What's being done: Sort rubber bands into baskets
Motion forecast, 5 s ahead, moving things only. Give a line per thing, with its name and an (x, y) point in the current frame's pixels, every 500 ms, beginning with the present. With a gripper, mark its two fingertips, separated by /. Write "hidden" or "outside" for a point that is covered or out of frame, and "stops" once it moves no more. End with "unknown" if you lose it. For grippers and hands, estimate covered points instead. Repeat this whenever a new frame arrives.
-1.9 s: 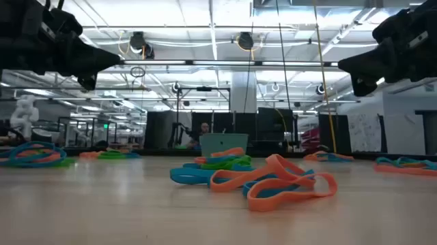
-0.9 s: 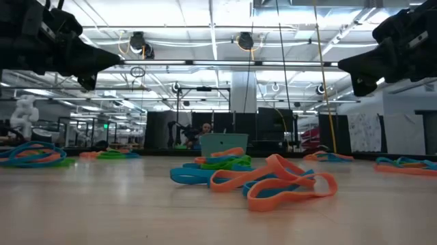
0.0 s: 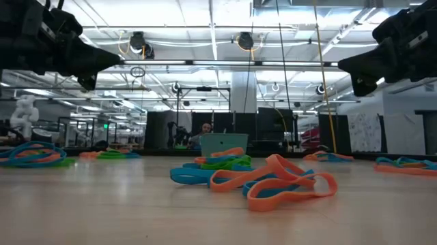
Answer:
blue rubber band: (26, 153) (26, 153) (26, 153) (26, 153) (26, 153) (26, 153) (26, 153) (26, 153) (26, 154) (29, 143) (93, 108)
robot's left gripper: (120, 62)/(119, 61) (120, 62)/(119, 61) (124, 65)/(123, 64) (121, 82)/(120, 81) (95, 57)/(95, 55) (64, 85)/(61, 82) (54, 122)/(39, 121) (42, 143)/(25, 146) (44, 143)/(29, 146) (35, 145)/(34, 145) (121, 89)/(121, 89)
robot's right gripper: (337, 66)/(337, 66) (337, 66)/(337, 66) (334, 45)/(334, 45) (319, 40)/(319, 40) (275, 37)/(275, 37) (253, 58)/(253, 58) (257, 61)/(257, 61) (261, 68)/(261, 68) (260, 69)/(260, 69) (260, 69)/(260, 69) (263, 74)/(263, 74)

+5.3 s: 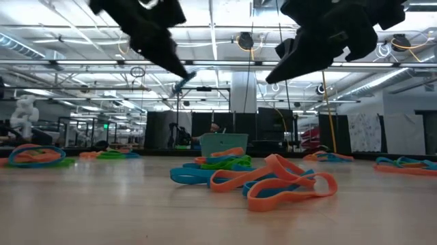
blue rubber band: (184, 82) (224, 104) (225, 123) (229, 125) hidden hidden hidden hidden hidden hidden hidden
robot's left gripper: (189, 79)/(189, 79) (225, 101)/(225, 101) (225, 117)/(225, 117) (224, 118)/(225, 118) (197, 108)/(198, 109) (145, 100)/(145, 101) (133, 133)/(129, 134) (129, 146)/(125, 147) (131, 149)/(126, 149) (125, 153)/(121, 153) (124, 154)/(121, 154)
robot's right gripper: (269, 82)/(269, 82) (272, 91)/(272, 91) stops

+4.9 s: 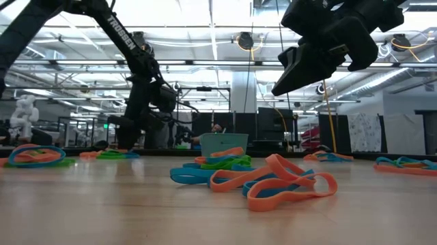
blue rubber band: (130, 155) (130, 154) (135, 136) (167, 92) (205, 97) (219, 121) (222, 126) (223, 131) hidden hidden hidden
robot's left gripper: (124, 154)/(121, 154) (123, 152)/(123, 152) (131, 131)/(131, 131) (167, 81)/(167, 81) (213, 92)/(213, 92) (221, 118)/(221, 118) (222, 119)/(222, 119) (217, 113)/(218, 111) (229, 83)/(225, 78) (237, 37)/(230, 27) (276, 120)/(276, 117)
robot's right gripper: (274, 93)/(274, 93) (274, 93)/(274, 93) (274, 93)/(274, 93) (277, 96)/(277, 96) (292, 96)/(292, 96) (327, 101)/(327, 101) (320, 90)/(320, 90) (325, 93)/(325, 93) (351, 105)/(351, 105) (340, 98)/(340, 98) (325, 85)/(325, 85)

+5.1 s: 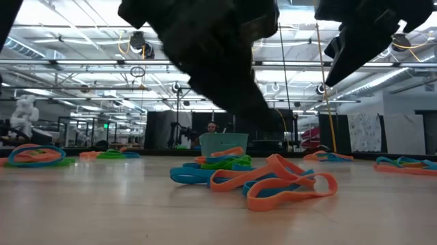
blue rubber band: (263, 171) (263, 171) (264, 171) (264, 156) (257, 95) (228, 76) (224, 83) (221, 90) (218, 95) hidden hidden
robot's left gripper: (276, 131)/(277, 131) (273, 148)/(280, 147) (267, 179)/(271, 185) (269, 176)/(269, 176) (254, 71)/(254, 71) (226, 77)/(226, 77) (215, 93)/(215, 93) (218, 90)/(219, 90) (220, 90)/(221, 89) (219, 90)/(222, 89) (246, 57)/(245, 51)
robot's right gripper: (327, 85)/(327, 85) (326, 84)/(326, 84) (324, 83)/(324, 83) (323, 82)/(323, 82) (323, 82)/(323, 82) (321, 81)/(321, 81) (316, 76)/(316, 76) (316, 75)/(316, 76) (316, 76)/(316, 76) (316, 76)/(316, 76) (341, 79)/(341, 79)

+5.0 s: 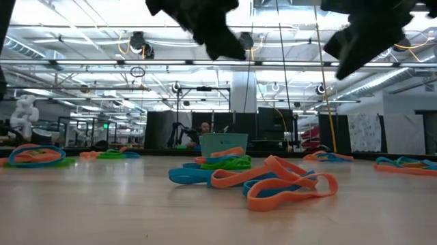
blue rubber band: (392, 163) (392, 163) (392, 163) (392, 163) (393, 163) (394, 163) (393, 162) (390, 158) (339, 118) (254, 93) (224, 109)
robot's left gripper: (246, 57)/(245, 51) (319, 57)/(322, 51) (381, 116)/(390, 115) (385, 140)/(395, 141) (382, 162)/(392, 164) (383, 160)/(393, 162) (384, 160)/(390, 161) (384, 151)/(385, 151) (332, 108)/(332, 108) (242, 79)/(242, 79) (224, 104)/(224, 104)
robot's right gripper: (341, 79)/(341, 79) (387, 62)/(387, 62) (408, 60)/(408, 60) (404, 57)/(404, 57) (401, 56)/(401, 56) (400, 56)/(400, 56) (397, 55)/(397, 55) (397, 55)/(397, 55) (397, 55)/(397, 55) (391, 48)/(391, 48) (384, 43)/(384, 43)

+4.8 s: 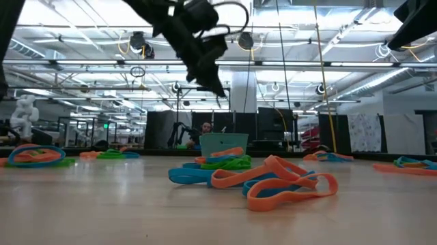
blue rubber band: (223, 101) (225, 122) hidden hidden hidden hidden hidden hidden hidden hidden hidden
robot's left gripper: (223, 97)/(223, 97) (222, 119)/(223, 119) (218, 123)/(220, 124) (228, 106)/(232, 107) (272, 105)/(278, 104) (313, 120)/(320, 118) (329, 135)/(336, 137) (325, 149)/(331, 151) (279, 86)/(282, 84) (258, 70)/(261, 65) (214, 80)/(216, 74)
robot's right gripper: (390, 47)/(390, 47) (384, 43)/(384, 43) (384, 42)/(384, 42) (384, 43)/(384, 43) (384, 43)/(384, 43) (384, 44)/(384, 44) (381, 42)/(381, 42) (377, 39)/(377, 39) (364, 52)/(364, 52) (349, 81)/(349, 81) (325, 123)/(325, 123)

